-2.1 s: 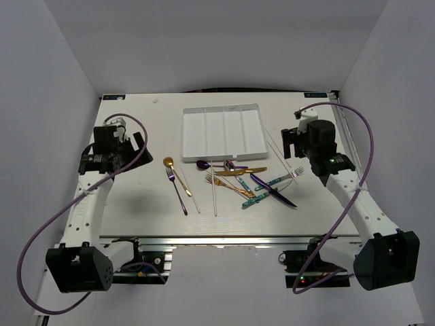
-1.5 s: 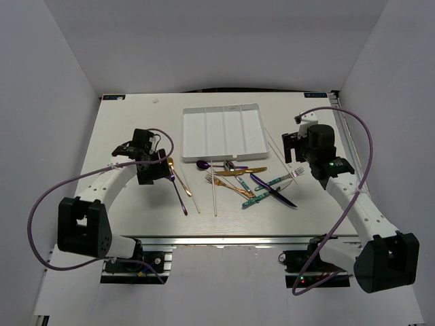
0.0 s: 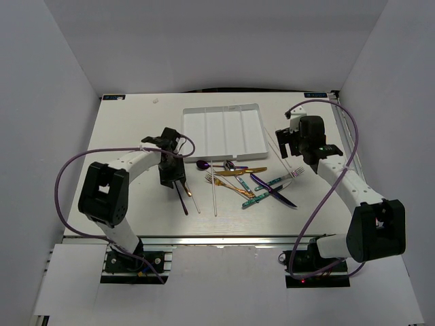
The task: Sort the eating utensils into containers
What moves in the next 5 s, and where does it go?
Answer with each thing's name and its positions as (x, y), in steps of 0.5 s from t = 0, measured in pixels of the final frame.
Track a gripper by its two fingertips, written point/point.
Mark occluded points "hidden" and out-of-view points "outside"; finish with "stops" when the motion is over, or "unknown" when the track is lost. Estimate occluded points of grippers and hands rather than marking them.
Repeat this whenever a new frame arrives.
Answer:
purple fork: (177, 191) (174, 191) (159, 186) (167, 110) (189, 122) (195, 135) stops
gold spoon: (177, 176) (177, 176) (177, 176) (177, 176) (177, 176) (177, 176) (177, 176) (177, 176) (175, 176) (170, 179) (158, 139)
robot's left gripper: (173, 187)/(183, 185) (172, 191)/(177, 190) (157, 186)/(157, 186) (166, 103)/(166, 103) (192, 118)/(192, 118) (196, 131)/(196, 131) (185, 136)/(195, 133) (164, 171)/(172, 167) (166, 171)/(176, 167) (164, 174)/(167, 173) (155, 138)/(155, 138)
robot's right gripper: (283, 147)/(304, 140) (286, 147)/(307, 141) (286, 146)/(306, 140) (284, 139)/(304, 134) (280, 134)/(300, 129) (278, 130)/(298, 125) (278, 130)/(298, 125) (279, 131)/(299, 125) (279, 135)/(299, 129) stops

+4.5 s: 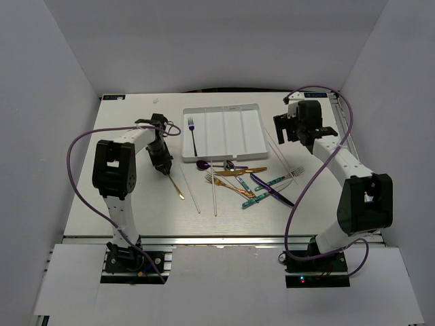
gold spoon: (170, 179) (158, 138) (210, 95) (217, 113) (216, 126) (213, 132) (212, 137) stops
white chopstick: (213, 188) (213, 188) (213, 188) (213, 188) (213, 188) (213, 188) (213, 188) (213, 188) (213, 188) (216, 168) (233, 123)
gold fork: (229, 185) (229, 185) (229, 185) (229, 185) (229, 185) (229, 185) (229, 185) (229, 185) (226, 184) (219, 181) (218, 179)
robot's left gripper: (164, 173)/(167, 173) (155, 138)/(155, 138) (208, 84)/(208, 84) (218, 105)/(218, 105) (217, 119)/(217, 119) (209, 127)/(218, 126) (142, 104)/(156, 94) (117, 139)/(133, 128) (108, 139)/(125, 128) (107, 145)/(126, 134) (114, 143)/(132, 133)
robot's right gripper: (279, 135)/(299, 129) (279, 135)/(299, 129) (279, 134)/(299, 128) (279, 135)/(298, 129) (279, 132)/(299, 127) (277, 133)/(296, 128) (223, 153)/(235, 149) (210, 198)/(221, 195) (213, 198)/(216, 197) (211, 195)/(211, 195) (248, 127)/(248, 127)

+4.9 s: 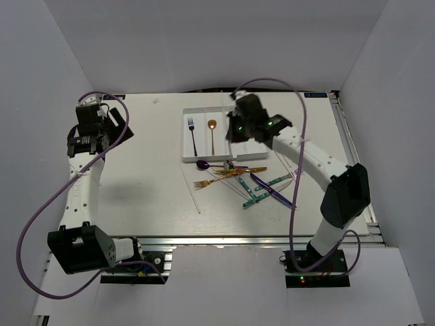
white chopstick: (228, 122) (246, 125) (253, 131) stops
white chopstick: (190, 190) (190, 190) (190, 190) (190, 190) (190, 190) (190, 190) (190, 190) (182, 191) (207, 146) (257, 123) (256, 128)
robot's left gripper: (112, 143)/(130, 132) (117, 144)/(134, 134) (118, 148)/(136, 138) (118, 149)/(136, 138) (112, 152)/(131, 140) (106, 152)/(126, 139) (104, 153)/(125, 141) (105, 155)/(125, 143) (112, 155)/(131, 143) (116, 150)/(134, 138) (116, 150)/(135, 138)
robot's right gripper: (228, 138)/(228, 138) (251, 135)/(251, 135) (255, 135)/(255, 135) (245, 134)/(253, 133) (188, 183)/(199, 175) (184, 202)/(193, 194) (190, 199)/(196, 194) (187, 195)/(187, 195) (198, 150)/(198, 150) (258, 131)/(258, 131) (257, 135)/(257, 135)

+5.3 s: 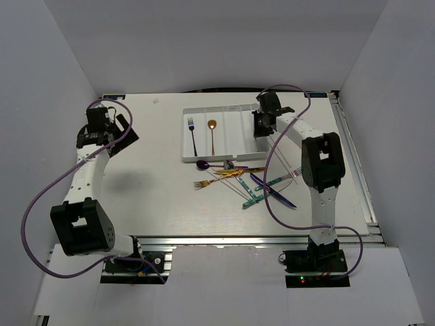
white chopstick: (255, 130) (245, 129) stops
purple knife: (273, 191) (273, 191) (273, 191) (273, 191) (273, 191) (274, 190) (272, 188) (250, 172) (203, 128) (180, 132) (184, 127)
robot's left gripper: (117, 151)/(135, 139) (133, 138)/(153, 132) (237, 133)/(242, 148) (268, 164)/(264, 177) (266, 175)/(262, 185) (264, 178)/(260, 186) (262, 181)/(260, 184) (251, 174)/(251, 178) (195, 136)/(199, 138) (180, 146)/(184, 145) (183, 141)/(186, 141)
robot's right gripper: (255, 135)/(256, 136) (249, 122)/(266, 122) (303, 119)/(324, 121) (329, 132)/(349, 139) (329, 133)/(349, 141) (333, 133)/(352, 142) (334, 133)/(352, 142) (335, 131)/(352, 141) (335, 128)/(353, 139) (331, 125)/(349, 135) (328, 126)/(346, 135)

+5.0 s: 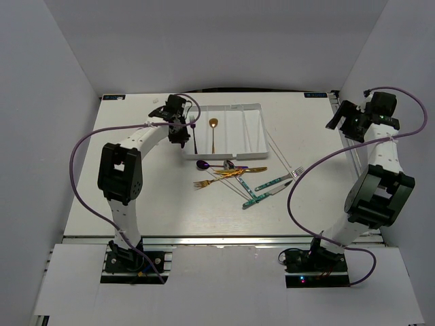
purple knife: (184, 127) (190, 127) (195, 131) (201, 135) stops
green-handled knife: (267, 194) (267, 194) (267, 194) (267, 194) (267, 194) (267, 194) (267, 194) (265, 194) (262, 195) (254, 166) (248, 151)
robot's left gripper: (183, 142)/(186, 141) (189, 139)/(192, 139) (192, 142)/(195, 142) (190, 134)/(205, 135) (243, 154)/(252, 163) (256, 191)/(263, 202) (261, 189)/(268, 199) (264, 193)/(267, 197) (262, 195)/(263, 196) (255, 175)/(257, 177) (231, 120)/(233, 120)
robot's right gripper: (328, 126)/(346, 135) (327, 127)/(346, 136) (327, 127)/(346, 136) (316, 127)/(334, 130) (299, 140)/(319, 138) (320, 142)/(340, 147) (322, 142)/(342, 148) (325, 139)/(344, 145) (324, 139)/(343, 145) (323, 134)/(342, 141) (325, 130)/(344, 138)

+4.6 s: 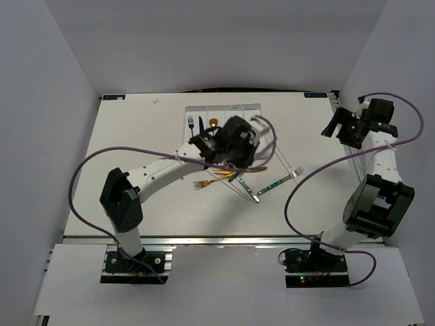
green-handled knife: (253, 160) (247, 149) (241, 138) (235, 127) (234, 133) stops
green-handled fork: (281, 181) (281, 181) (281, 181) (281, 181) (281, 181) (281, 181) (281, 181) (281, 181) (280, 181) (280, 193) (270, 183)
robot's left gripper: (249, 161)/(251, 162) (232, 121)/(234, 121) (232, 125)/(234, 124) (235, 127)/(236, 127) (232, 134)/(240, 133) (240, 137)/(247, 138) (271, 172)/(280, 183) (269, 176)/(278, 186) (272, 184)/(275, 187) (274, 198)/(275, 199) (271, 195)/(272, 196)

